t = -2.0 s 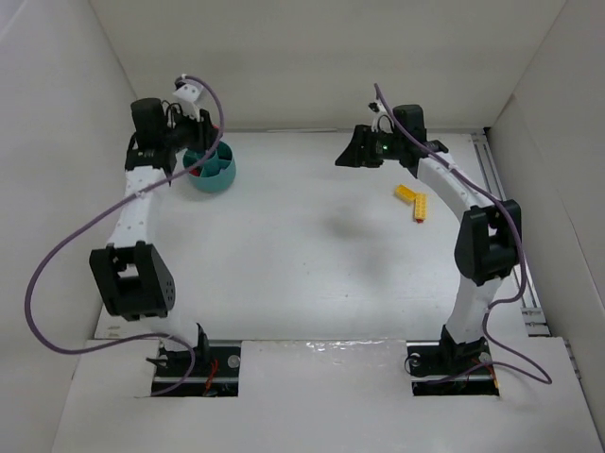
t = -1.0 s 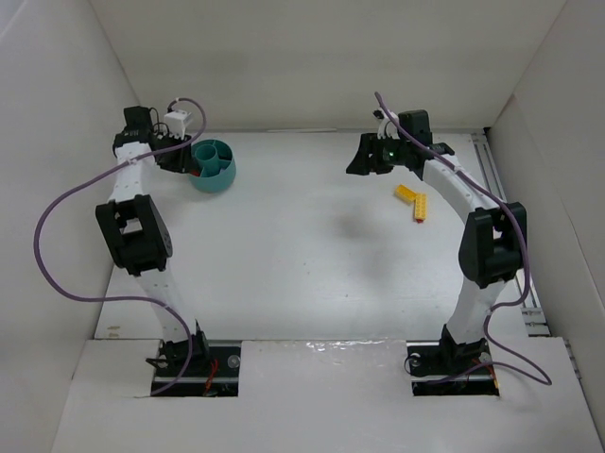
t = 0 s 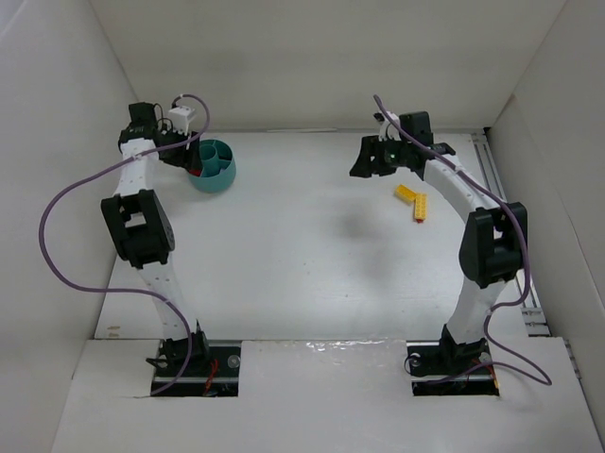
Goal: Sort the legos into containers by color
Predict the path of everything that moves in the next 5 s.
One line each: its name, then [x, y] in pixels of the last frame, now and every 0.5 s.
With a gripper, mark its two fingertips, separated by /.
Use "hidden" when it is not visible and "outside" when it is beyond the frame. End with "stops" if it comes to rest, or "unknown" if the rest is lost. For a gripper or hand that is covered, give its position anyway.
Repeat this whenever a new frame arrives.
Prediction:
small red lego: [420, 220] [420, 220] [419, 220] [418, 219] [417, 218] [417, 219] hidden [331, 180] [323, 176] [312, 174] [309, 171]
long yellow lego plate: [420, 207] [420, 207] [418, 206] [408, 202] [403, 202] stops
robot's left gripper: [185, 159]/[200, 164] [210, 113]/[228, 125] [211, 120]/[230, 130] [210, 119]/[230, 129] [210, 119]/[230, 129] [211, 121]/[231, 131] [211, 121]/[231, 131] [242, 162]/[261, 183] [300, 162]/[306, 185] [309, 163]/[314, 181] [312, 167]/[314, 177]
robot's right gripper: [351, 173]/[365, 170] [413, 207]/[418, 206] [440, 213]/[443, 213] [409, 204]/[417, 203] [403, 211]/[417, 211] [408, 217]/[424, 215] [416, 220]/[420, 220] [371, 180]/[374, 179] [322, 178]/[323, 178] [311, 178]/[312, 179] [309, 174]/[310, 174]

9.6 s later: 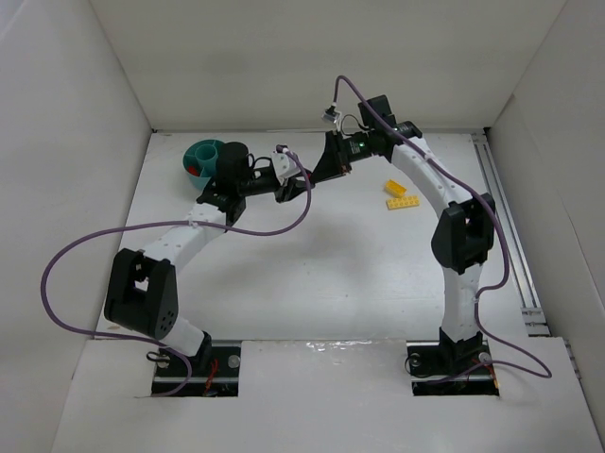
small red lego: [309, 177] [277, 166] hidden hidden hidden hidden hidden hidden hidden hidden hidden
short yellow lego brick: [395, 189] [395, 189] [395, 189] [395, 189] [395, 189] [395, 189] [395, 189] [395, 189] [395, 188] [377, 181] [340, 159]
robot's left gripper: [311, 173]/[315, 183] [300, 170]/[303, 178] [196, 132]/[204, 136] [187, 161]/[193, 164] [188, 160]/[194, 164] [188, 156]/[200, 164] [188, 105]/[206, 119] [196, 112]/[214, 126] [198, 113]/[216, 127] [213, 125]/[230, 137] [274, 148]/[279, 157]
robot's right gripper: [308, 181]/[309, 182] [320, 172]/[329, 174] [387, 163]/[401, 164] [391, 165]/[406, 165] [391, 167]/[407, 166] [385, 173]/[402, 170] [379, 187]/[398, 180] [394, 186]/[413, 178] [394, 194]/[408, 188] [391, 199]/[399, 195] [328, 162]/[332, 157]

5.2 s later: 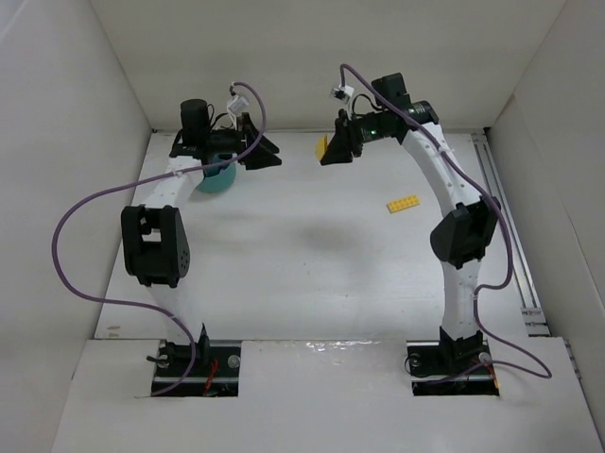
short yellow lego brick: [322, 148] [308, 167] [305, 170] [305, 168] [304, 165] [278, 148] [256, 135] [245, 116] [230, 123] [199, 155] [199, 146]
robot's left gripper: [279, 149]/[282, 160] [298, 145]/[298, 160] [303, 147]/[302, 162] [306, 149]/[305, 163] [307, 154]/[306, 160] [285, 138]/[286, 145] [232, 135]/[231, 131] [247, 103]/[246, 103] [204, 88]/[214, 86] [189, 143]/[199, 141] [191, 137]/[201, 136]
robot's right gripper: [320, 162]/[322, 157] [307, 184]/[308, 178] [307, 184]/[308, 177] [306, 183]/[308, 177] [305, 179]/[306, 172] [318, 193]/[324, 180] [369, 184]/[384, 178] [364, 188]/[379, 181] [358, 192]/[375, 183] [360, 190]/[377, 181] [363, 191]/[380, 182]

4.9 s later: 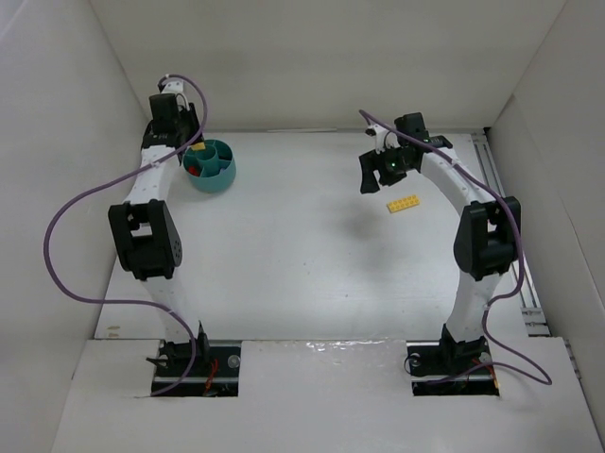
long yellow lego plate: [403, 204] [403, 204] [403, 204] [403, 204] [403, 204] [394, 199] [345, 175] [311, 162] [296, 160] [289, 159] [217, 130]
robot's left gripper: [189, 134]/[199, 132] [193, 140]/[211, 137] [207, 110]/[234, 115] [246, 117]/[262, 132] [246, 124]/[262, 138] [245, 123]/[262, 138] [251, 138]/[265, 146] [278, 145]/[289, 150] [280, 144]/[291, 148] [287, 147]/[289, 148] [221, 119]/[225, 119]
robot's right gripper: [362, 191]/[379, 182] [372, 191]/[390, 182] [406, 192]/[420, 180] [419, 202]/[422, 182] [413, 210]/[410, 191] [410, 210]/[408, 201] [363, 192]/[365, 184] [303, 171]/[308, 163] [297, 169]/[303, 161] [292, 167]/[299, 158] [328, 170]/[350, 160]

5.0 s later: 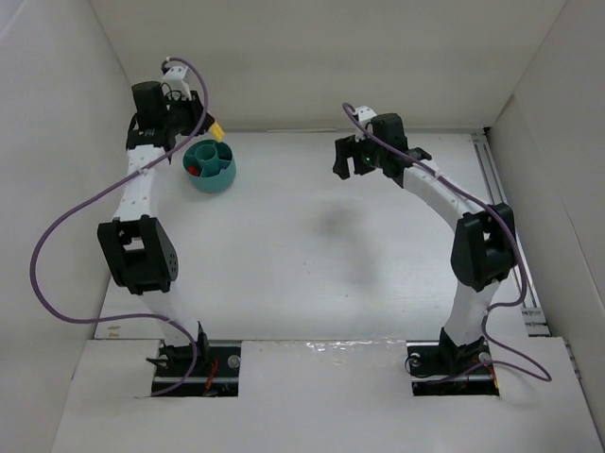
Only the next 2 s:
long yellow lego plate: [214, 128] [202, 137] [202, 146] [203, 155] hidden
robot's left gripper: [211, 118]/[215, 119] [197, 124]/[201, 124] [198, 132]/[202, 132] [190, 129]/[219, 130] [235, 134]/[263, 140]
robot's right gripper: [333, 169]/[356, 160] [334, 167]/[357, 160] [334, 165]/[357, 158] [336, 165]/[360, 158] [367, 158]/[391, 160]

